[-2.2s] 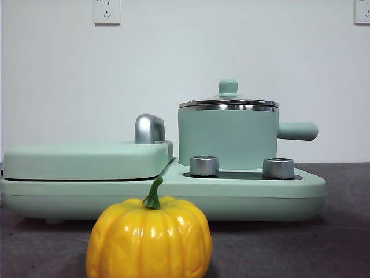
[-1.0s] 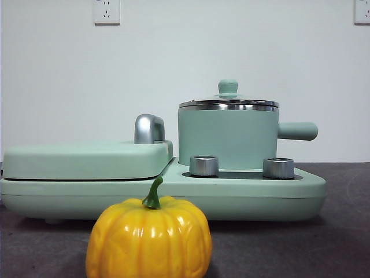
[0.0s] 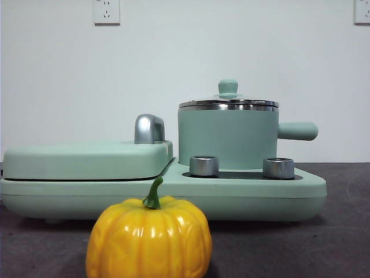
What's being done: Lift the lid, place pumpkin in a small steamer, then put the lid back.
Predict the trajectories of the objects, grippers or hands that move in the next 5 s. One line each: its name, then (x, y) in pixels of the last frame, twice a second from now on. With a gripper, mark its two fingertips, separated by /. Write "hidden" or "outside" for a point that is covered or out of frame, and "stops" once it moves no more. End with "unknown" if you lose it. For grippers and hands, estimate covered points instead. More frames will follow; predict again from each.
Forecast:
left gripper: outside outside (39, 7)/(44, 5) (44, 6)/(54, 1) (74, 9)/(87, 3) (127, 29)/(141, 22) (178, 49)/(193, 43) (204, 64)/(220, 60) (220, 80)/(236, 76) (223, 86)/(239, 82) (224, 90)/(239, 86)

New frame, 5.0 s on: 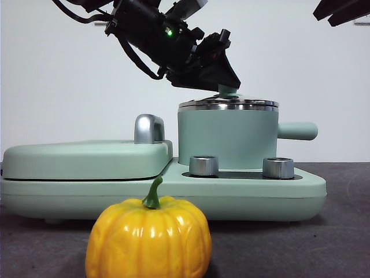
glass lid with green knob: (228, 98) (228, 98) (228, 96) (212, 65) (173, 42) (116, 39) (75, 34) (55, 31) stops
left gripper: (224, 90)/(239, 86) (226, 91)/(238, 88) (227, 89)/(238, 85) (209, 54)/(222, 48) (171, 29)/(185, 22) (114, 24)/(131, 19) (73, 19)/(92, 14) (52, 16)/(72, 11) stops
right gripper: (316, 18)/(331, 24) (316, 18)/(331, 24) (316, 18)/(331, 24) (316, 18)/(331, 24) (314, 17)/(328, 24) (303, 11)/(317, 20) (276, 11)/(288, 23) (228, 47)/(241, 61) (174, 123)/(194, 129) (143, 191)/(169, 180) (146, 242)/(177, 221)

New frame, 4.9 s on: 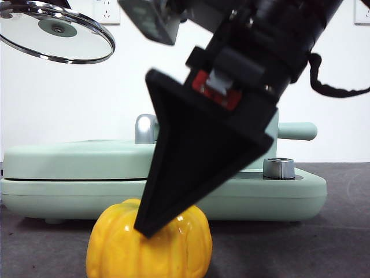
glass lid with green knob: (55, 31) (55, 31) (55, 31) (55, 31) (55, 31) (55, 31) (55, 32) (56, 38) (60, 43) stops
small orange pumpkin: (149, 241) (156, 244) (220, 198) (310, 88) (274, 9) (257, 11) (232, 59) (223, 98) (225, 126) hidden hidden
left gripper: (52, 16)/(72, 11) (52, 16)/(72, 11) (52, 16)/(72, 11) (52, 16)/(72, 11) (52, 16)/(72, 11) (52, 16)/(72, 11) (52, 17)/(72, 12) (55, 23)/(74, 18) (58, 28)/(78, 23) stops
right gripper: (142, 232)/(171, 213) (155, 265)/(192, 240) (220, 187)/(266, 166) (311, 71)/(347, 62) (263, 0)/(305, 7) (245, 1)/(286, 13) (217, 51)/(257, 58) (209, 92)/(247, 95) (214, 124)/(248, 126) (209, 132)/(243, 132) (214, 76)/(249, 80)

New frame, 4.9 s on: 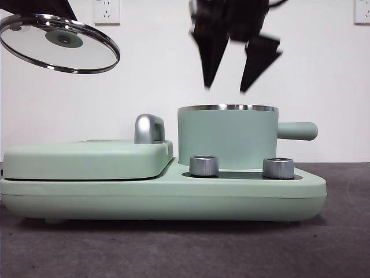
glass lid with green knob: (60, 43) (62, 42) (76, 39) (119, 42) (182, 59) (220, 82) (233, 93) (228, 95) (226, 95) (228, 96) (229, 97)
left gripper: (58, 27)/(78, 23) (61, 26)/(80, 21) (77, 25)/(96, 19) (118, 27)/(136, 22) (180, 45)/(196, 38) (217, 70)/(230, 65) (230, 83)/(242, 79) (226, 85)/(238, 81) (224, 86)/(236, 83) (227, 88)/(238, 84) (227, 90)/(239, 86)
right gripper: (208, 88)/(243, 92) (240, 29)/(272, 35) (314, 47)/(350, 53) outside outside outside outside outside outside outside outside

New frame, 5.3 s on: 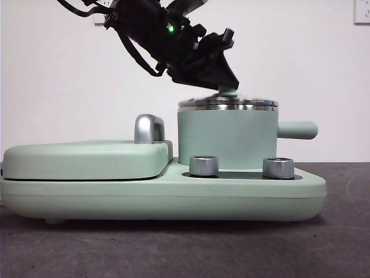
left gripper: (226, 90)/(238, 87) (224, 91)/(239, 88) (186, 74)/(206, 64) (120, 48)/(142, 33) (63, 41)/(86, 23) (42, 49)/(57, 38) (39, 44)/(44, 42) (27, 38)/(32, 35) outside outside outside
right gripper: outside outside outside outside (285, 58)/(321, 74) (272, 55)/(295, 67) (269, 46)/(275, 51) stops

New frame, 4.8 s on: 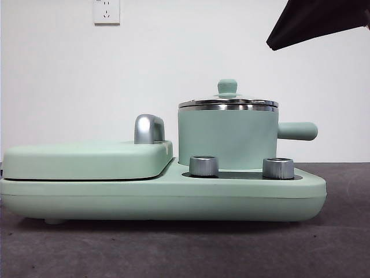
right gripper: (268, 44)/(273, 49) (270, 44)/(275, 49) (329, 50)/(334, 55) outside outside outside outside outside outside outside outside

